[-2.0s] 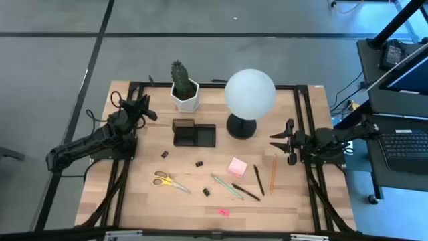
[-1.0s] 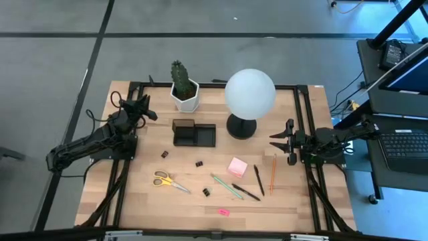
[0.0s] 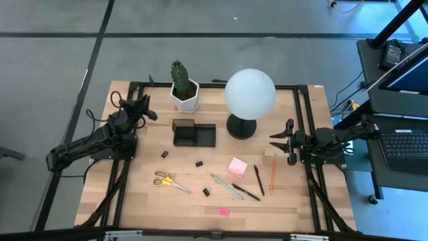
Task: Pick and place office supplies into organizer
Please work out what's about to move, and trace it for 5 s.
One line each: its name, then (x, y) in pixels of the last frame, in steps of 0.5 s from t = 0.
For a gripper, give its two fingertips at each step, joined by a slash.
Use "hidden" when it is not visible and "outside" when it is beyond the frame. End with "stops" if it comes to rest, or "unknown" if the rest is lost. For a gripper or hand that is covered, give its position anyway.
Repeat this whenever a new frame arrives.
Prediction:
robot's left gripper: (148, 95)/(150, 96) (148, 95)/(150, 96) (148, 95)/(150, 96) (148, 95)/(150, 96) (148, 95)/(150, 96) (148, 95)/(150, 96) (148, 95)/(150, 96) (164, 107)/(167, 113) (171, 120)/(172, 129) (182, 133)/(181, 141) (170, 146)/(171, 153)

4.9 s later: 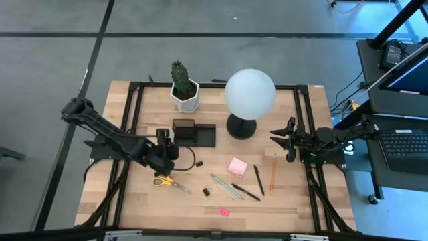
robot's left gripper: (174, 144)/(174, 152) (166, 154)/(168, 160) (164, 155)/(166, 161) (164, 152)/(167, 157) (165, 152)/(167, 158) (166, 152)/(168, 156) (165, 153)/(166, 156) (165, 154)/(165, 155) (168, 154)/(168, 154) (181, 142)/(181, 142) (185, 138)/(185, 138)

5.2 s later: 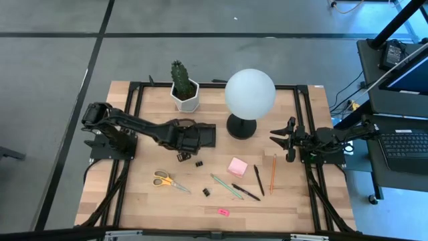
robot's left gripper: (183, 139)/(183, 139) (180, 139)/(180, 139) (180, 139)/(180, 141) (188, 140)/(189, 143) (200, 160)/(200, 165) (198, 157)/(199, 164) (200, 155)/(201, 162) (199, 158)/(200, 165) (199, 159)/(199, 164) (199, 161)/(199, 162) (198, 159)/(198, 160)

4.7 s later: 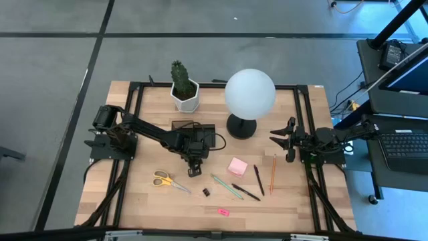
robot's left gripper: (199, 161)/(199, 162) (193, 149)/(193, 149) (183, 143)/(183, 143) (180, 144)/(180, 144) (176, 144)/(176, 144) (176, 142)/(176, 146) (176, 140)/(177, 144) (204, 166)/(203, 171) (212, 184)/(209, 190) (212, 186)/(210, 191) (210, 188)/(208, 194)

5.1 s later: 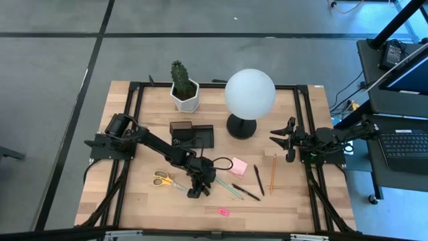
black binder clip: (206, 192) (207, 192) hidden hidden hidden hidden hidden hidden (186, 143) stops
robot's left gripper: (210, 189)/(208, 193) (210, 190)/(209, 192) (205, 179)/(205, 180) (186, 149)/(186, 149) (181, 142)/(181, 142) (181, 141)/(181, 141) (181, 143)/(181, 143) (181, 142)/(182, 145) (184, 142)/(185, 147) (182, 167)/(180, 173) (165, 176)/(164, 182)

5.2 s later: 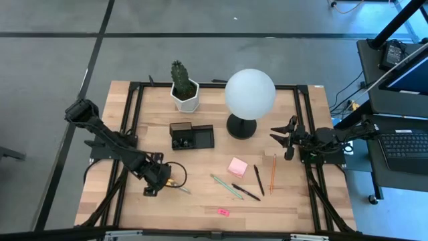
yellow-handled scissors: (170, 182) (170, 182) (172, 181) (175, 177) (182, 163) (184, 144) (184, 126) (178, 118) (176, 120) stops
robot's left gripper: (162, 176)/(161, 181) (157, 177)/(156, 182) (158, 177)/(158, 180) (162, 173)/(161, 176) (170, 157)/(170, 160) (170, 129)/(169, 131) (170, 112)/(169, 115) (164, 104)/(163, 107) (162, 105)/(161, 107) (165, 106)/(164, 108) (170, 112)/(168, 113)

